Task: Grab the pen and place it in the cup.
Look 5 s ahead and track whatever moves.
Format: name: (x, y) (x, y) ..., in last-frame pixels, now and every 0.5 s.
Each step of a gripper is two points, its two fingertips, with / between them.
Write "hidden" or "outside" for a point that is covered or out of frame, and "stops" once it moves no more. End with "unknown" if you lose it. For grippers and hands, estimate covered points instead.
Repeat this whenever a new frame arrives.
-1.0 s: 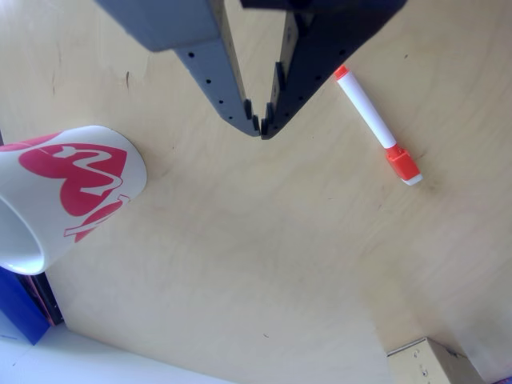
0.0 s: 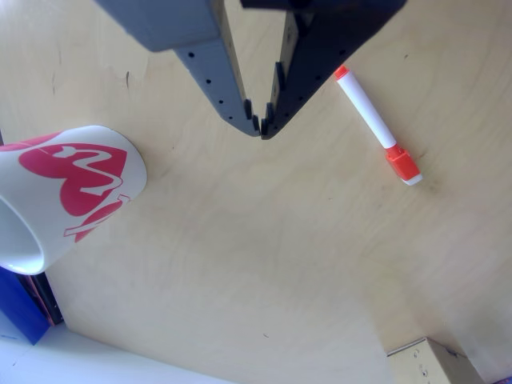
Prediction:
white marker pen with red cap: (378, 127) (378, 128) (386, 143) (344, 177) (302, 210) (278, 233) (173, 188) (180, 155) (191, 168) (245, 169) (256, 169)
grey and black gripper: (258, 136)/(265, 139) (258, 136)/(265, 139) (159, 137)/(265, 139) (157, 136)/(265, 139) (155, 136)/(265, 139) (155, 136)/(265, 139) (155, 136)/(265, 139) (155, 136)/(265, 139) (155, 136)/(265, 139) (228, 138)/(265, 139) (242, 138)/(266, 139)

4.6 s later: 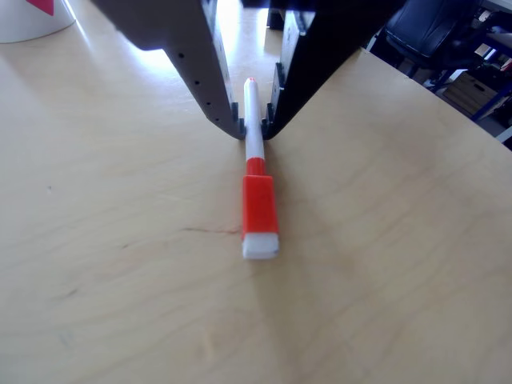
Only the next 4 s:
white marker pen with red cap: (256, 169) (256, 169) (256, 169) (256, 166) (254, 150) (255, 154) (253, 164) (237, 149) (224, 137)
grey and black gripper: (242, 138)/(266, 139) (242, 138)/(266, 139) (242, 138)/(266, 139) (243, 138)/(266, 139) (243, 138)/(266, 139) (243, 138)/(266, 139) (230, 138)/(266, 139) (170, 134)/(265, 139) (122, 130)/(265, 139)

